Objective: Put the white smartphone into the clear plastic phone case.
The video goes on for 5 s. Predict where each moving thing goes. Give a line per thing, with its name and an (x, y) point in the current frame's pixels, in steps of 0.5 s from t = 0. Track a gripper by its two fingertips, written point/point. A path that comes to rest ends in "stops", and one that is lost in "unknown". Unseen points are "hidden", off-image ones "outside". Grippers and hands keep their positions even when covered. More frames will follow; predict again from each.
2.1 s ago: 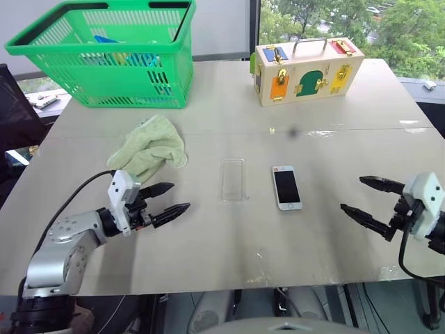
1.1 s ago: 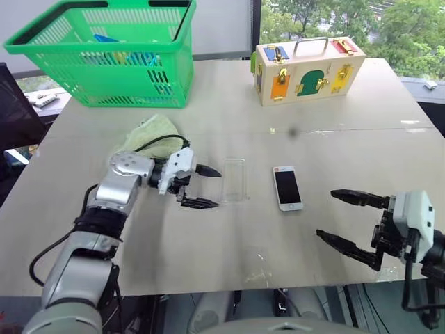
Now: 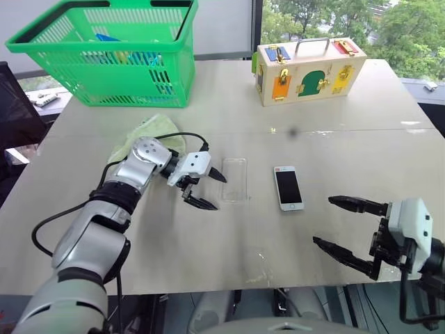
clear plastic phone case: (234, 180) (234, 180) (234, 180) (233, 173) (228, 152) (234, 157) (232, 159) (229, 160) (227, 172) (231, 185) (239, 176)
left gripper: (227, 182)/(218, 209) (229, 186)/(222, 204) (235, 191)/(229, 206) (234, 190)/(234, 193) (240, 160)/(240, 165) (228, 156)/(228, 168) (225, 159)/(225, 172) (225, 166)/(225, 169) (225, 180)/(225, 182) (230, 194)/(230, 197) (239, 184)/(238, 187)
right gripper: (328, 199)/(313, 239) (328, 200)/(313, 239) (327, 197)/(311, 237) (326, 197)/(311, 237) (325, 195)/(309, 234) (325, 193)/(308, 231) (326, 194)/(308, 231) (323, 193)/(307, 231) (320, 190)/(303, 226) (319, 192)/(303, 227) (324, 192)/(307, 227)

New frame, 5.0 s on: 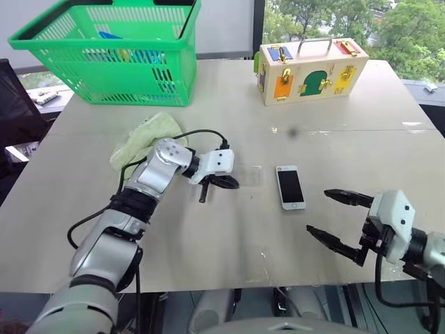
clear plastic phone case: (239, 176) (239, 176) (239, 176) (239, 176) (239, 176) (239, 176) (249, 181) (265, 188) (272, 192) stops
white smartphone: (291, 187) (288, 187) (288, 187) (288, 187) (288, 191) (311, 202) (330, 206) (339, 203) (316, 189) (289, 186) (281, 189)
left gripper: (239, 184)/(238, 187) (244, 170)/(243, 199) (229, 169)/(234, 198) (214, 177)/(223, 205) (209, 178)/(219, 207) (223, 175)/(231, 197) (246, 182)/(249, 195) (267, 196)/(268, 201) (260, 182)/(265, 199) (229, 179)/(238, 207) (210, 190)/(219, 218)
right gripper: (324, 192)/(307, 227) (322, 177)/(300, 205) (314, 176)/(291, 196) (297, 179)/(277, 191) (294, 184)/(275, 192) (314, 192)/(296, 205) (331, 191)/(314, 210) (338, 184)/(322, 207) (311, 172)/(303, 198) (280, 173)/(281, 199) (271, 177)/(274, 202)

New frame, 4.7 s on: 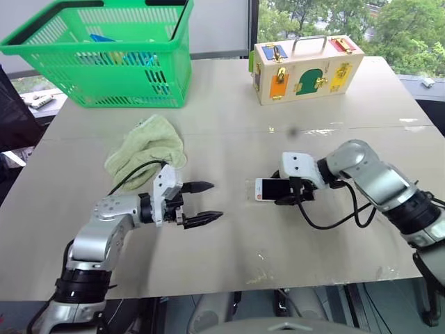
clear plastic phone case: (270, 190) (269, 191) (267, 193) (266, 193) (266, 194) (266, 194) (266, 194) (266, 196) (266, 199) (267, 200) (264, 205)
white smartphone: (282, 189) (280, 189) (279, 188) (277, 192) (276, 197) (276, 197) (277, 194) (279, 195) (278, 200) stops
left gripper: (214, 185)/(224, 213) (208, 194)/(216, 221) (203, 197)/(211, 225) (202, 195)/(208, 224) (208, 184)/(216, 214) (215, 175)/(224, 205) (214, 178)/(224, 207) (212, 182)/(222, 211) (210, 183)/(220, 212) (209, 186)/(218, 214) (207, 188)/(215, 217)
right gripper: (272, 177)/(275, 202) (270, 177)/(273, 202) (269, 176)/(271, 201) (267, 179)/(268, 204) (268, 183)/(268, 208) (268, 183)/(268, 209) (269, 182)/(270, 206) (269, 183)/(271, 207) (269, 187)/(271, 212) stops

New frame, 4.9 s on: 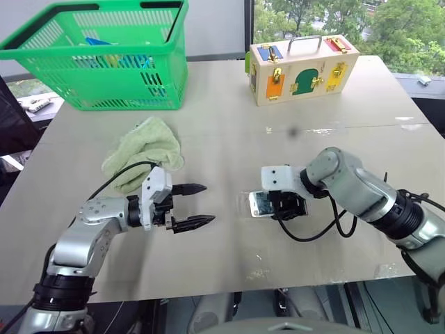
clear plastic phone case: (264, 205) (265, 206) (265, 207) (265, 207) (267, 202) (271, 194) (271, 190) stops
white smartphone: (277, 202) (277, 201) (277, 201) (277, 201) (278, 196) (281, 187) (281, 182) (280, 187) (280, 189) (281, 193) (282, 197)
left gripper: (207, 188)/(216, 216) (206, 189)/(214, 218) (207, 190)/(214, 219) (205, 193)/(212, 222) (202, 195)/(209, 225) (205, 191)/(212, 220) (208, 187)/(217, 215) (209, 186)/(220, 214) stops
right gripper: (270, 186)/(272, 218) (268, 182)/(268, 196) (265, 198)/(266, 202) (263, 227)/(264, 230) (263, 221)/(264, 224) (269, 198)/(270, 201) (275, 161)/(276, 164) (276, 167)/(277, 169) (268, 168)/(269, 171) (263, 164)/(263, 167) (266, 178)/(266, 181)

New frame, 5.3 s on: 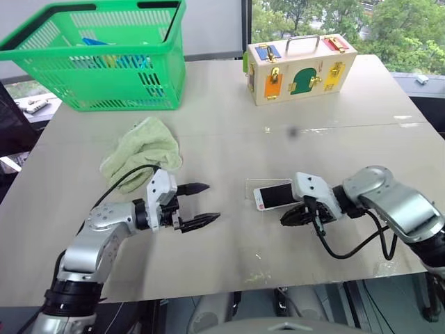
left gripper: (210, 186)/(221, 214) (209, 186)/(220, 214) (209, 187)/(220, 215) (209, 187)/(219, 216) (208, 189)/(219, 216) (209, 189)/(219, 217) (209, 190)/(219, 218) (211, 188)/(222, 216) (221, 188)/(229, 211) (236, 196)/(236, 199) (240, 194)/(240, 197)
right gripper: (280, 221)/(281, 223) (275, 209)/(276, 212) (268, 199)/(269, 202) (259, 187)/(260, 190) (257, 178)/(258, 181) (259, 196)/(259, 198) (257, 193)/(257, 196) (257, 197)/(257, 199) (272, 185)/(273, 187) (312, 177)/(313, 180) (304, 179)/(304, 182)

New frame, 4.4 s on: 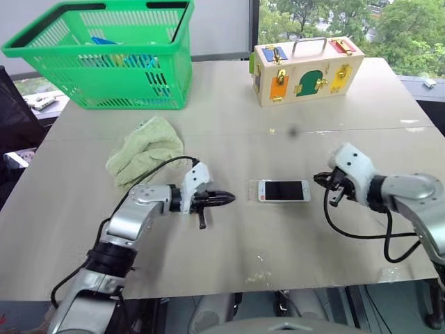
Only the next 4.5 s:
white smartphone: (284, 191) (278, 190) (272, 189) (269, 191) (269, 191) stops
left gripper: (235, 196)/(235, 199) (239, 194)/(239, 197) (243, 193)/(243, 196) (240, 187)/(240, 190) (255, 190)/(255, 193) (259, 191)/(259, 194) (259, 192)/(259, 195) (258, 190)/(258, 192) (257, 185)/(257, 188) (257, 175)/(257, 178)
right gripper: (314, 177)/(314, 180) (305, 179)/(306, 182) (297, 181)/(297, 184) (303, 176)/(304, 179) (289, 180)/(290, 183) (284, 185)/(285, 188) (284, 189)/(284, 191) (283, 191)/(283, 194) (282, 193)/(282, 196) (288, 185)/(288, 187)

